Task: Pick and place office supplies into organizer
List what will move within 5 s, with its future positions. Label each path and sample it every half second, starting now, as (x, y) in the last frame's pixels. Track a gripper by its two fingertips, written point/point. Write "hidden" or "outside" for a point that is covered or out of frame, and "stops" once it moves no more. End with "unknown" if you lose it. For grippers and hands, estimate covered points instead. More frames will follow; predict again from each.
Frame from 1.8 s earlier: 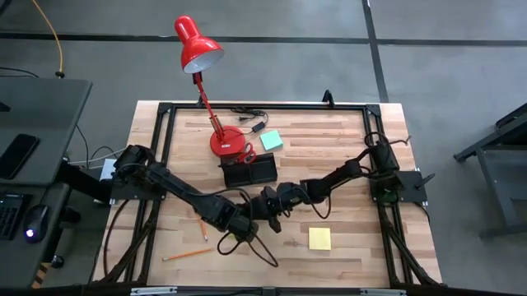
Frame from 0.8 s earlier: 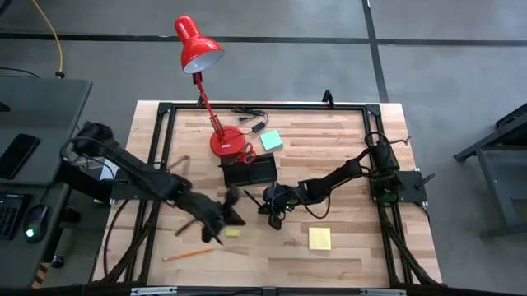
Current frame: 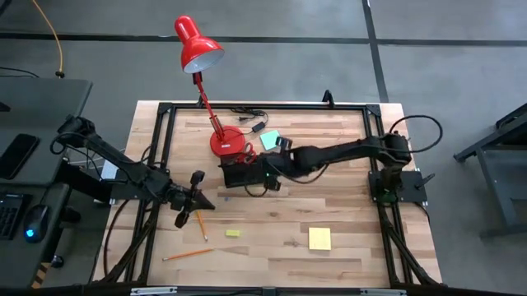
black pen: (240, 163) (237, 153) (239, 154) hidden hidden hidden hidden hidden hidden (240, 148) (240, 148)
black desk organizer: (249, 170) (249, 170) (249, 170) (249, 169) (251, 167) (254, 161) stops
red-handled scissors: (245, 155) (245, 155) (245, 155) hidden hidden (250, 146) stops
robot's left gripper: (215, 208)/(215, 208) (212, 211)/(212, 211) (212, 207)/(212, 207) (211, 208)/(211, 208) (211, 209)/(211, 209) (211, 210)/(211, 210) (211, 210)/(211, 210) (211, 209)/(211, 209) (213, 207)/(213, 207) (214, 205)/(214, 205) (216, 198)/(216, 198)
robot's right gripper: (268, 160)/(268, 160) (277, 134)/(277, 134) (263, 129)/(263, 129) (255, 130)/(255, 130) (249, 137)/(249, 137) (246, 138)/(243, 137) (241, 133)/(236, 130) (243, 159)/(245, 152) (236, 209)/(236, 207) (276, 193)/(276, 187) (290, 189)/(291, 182)

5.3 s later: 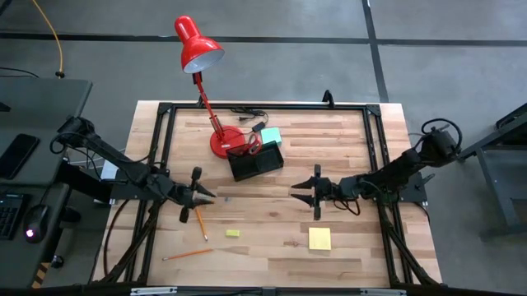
short orange pencil: (202, 225) (202, 225) (202, 225) (202, 225) (206, 224) (213, 223) (216, 222) (219, 220) (232, 215) (251, 209) (263, 205)
robot's left gripper: (216, 198)/(214, 203) (218, 206)/(214, 211) (204, 213)/(199, 216) (199, 209)/(194, 212) (200, 211)/(195, 213) (206, 214)/(206, 214) (210, 214)/(210, 214) (213, 210)/(213, 210) (227, 203)/(227, 203) (247, 201)/(247, 201) (259, 200)/(259, 200)
robot's right gripper: (290, 194)/(291, 187) (291, 200)/(291, 193) (292, 200)/(292, 193) (292, 200)/(292, 193) (292, 198)/(292, 192) (292, 198)/(292, 192) (292, 194)/(293, 188) (292, 194)/(293, 187) (293, 194)/(294, 188) (292, 194)/(294, 184) (275, 212)/(275, 197)

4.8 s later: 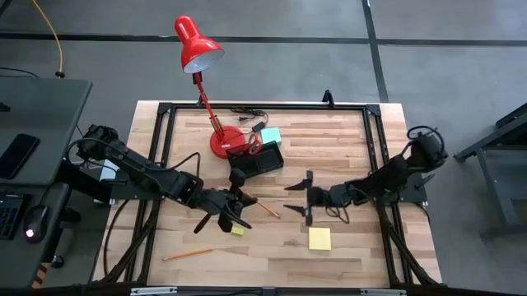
short orange pencil: (263, 206) (263, 205) (263, 205) (263, 206) (263, 207) (265, 208) (269, 204) (264, 182) (256, 158) (249, 139) (249, 137)
robot's left gripper: (256, 201)/(256, 201) (259, 201)/(259, 201) (259, 201)/(259, 201) (259, 202)/(259, 202) (259, 204)/(259, 204) (255, 199)/(255, 200) (241, 180)/(240, 189) (221, 176)/(221, 184) (215, 184)/(215, 192) stops
robot's right gripper: (282, 205)/(283, 190) (271, 218)/(272, 203) (272, 223)/(273, 207) (273, 224)/(272, 212) (271, 219)/(271, 216) (271, 213)/(271, 213) (270, 207)/(270, 207) (264, 190)/(264, 190) (244, 155)/(244, 155) (244, 139)/(244, 139) (243, 137)/(243, 137)

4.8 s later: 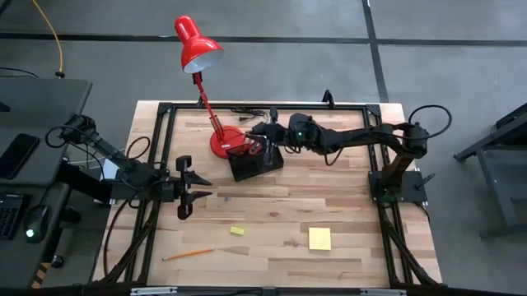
short orange pencil: (249, 135) (248, 140) (247, 146) (245, 151) (245, 153) stops
robot's left gripper: (212, 185)/(212, 193) (213, 186)/(213, 194) (213, 187)/(213, 194) (213, 187)/(213, 194) (213, 187)/(213, 194) (218, 192)/(217, 199) (218, 210)/(215, 217) (207, 238)/(205, 244) (197, 247)/(196, 254) (192, 249)/(192, 256) (195, 249)/(195, 249)
robot's right gripper: (245, 134)/(245, 134) (240, 137)/(240, 137) (238, 147)/(238, 147) (237, 149)/(237, 149) (236, 152)/(237, 148) (236, 165)/(236, 156) (249, 196)/(248, 187) (254, 211)/(254, 202) (261, 215)/(261, 207) stops

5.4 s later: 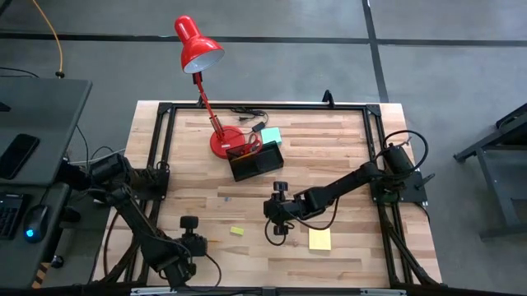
long orange pencil: (193, 242) (205, 235) (214, 233) (218, 233) (224, 224) (230, 220) (234, 222) (238, 224) (241, 225) stops
robot's left gripper: (201, 242)/(201, 242) (214, 237)/(214, 237) (221, 236)/(221, 236) (223, 238)/(223, 238) (230, 228)/(230, 228) (235, 221)/(235, 221) (241, 225)/(241, 225) (245, 229)/(245, 229) (247, 232)/(247, 232) stops
robot's right gripper: (266, 212)/(266, 203) (255, 213)/(254, 205) (247, 219)/(246, 211) (253, 218)/(249, 210) (256, 208)/(252, 202) (261, 206)/(256, 201) (261, 208)/(252, 199) (259, 214)/(249, 205) (252, 213)/(242, 204) (246, 215)/(237, 207) (241, 225)/(231, 216)

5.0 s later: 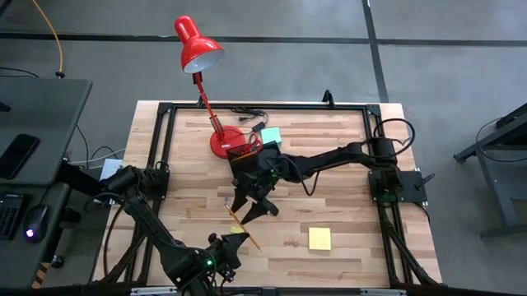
long orange pencil: (244, 228) (244, 229) (245, 230) (246, 232) (247, 232) (247, 229) (245, 211) (238, 170) (233, 147) (233, 149) (232, 151)
robot's left gripper: (249, 232)/(249, 232) (249, 233)/(249, 233) (248, 240)/(248, 240) (224, 247)/(223, 251) (221, 256)/(222, 262) outside (205, 257)/(205, 260) (208, 251)/(208, 253) stops
robot's right gripper: (241, 225)/(231, 216) (238, 223)/(238, 222) (237, 222)/(237, 222) (239, 222)/(239, 222) (242, 231)/(242, 231) (247, 241)/(247, 241) (235, 207)/(235, 207) (228, 165)/(228, 165) (229, 143)/(229, 143) stops

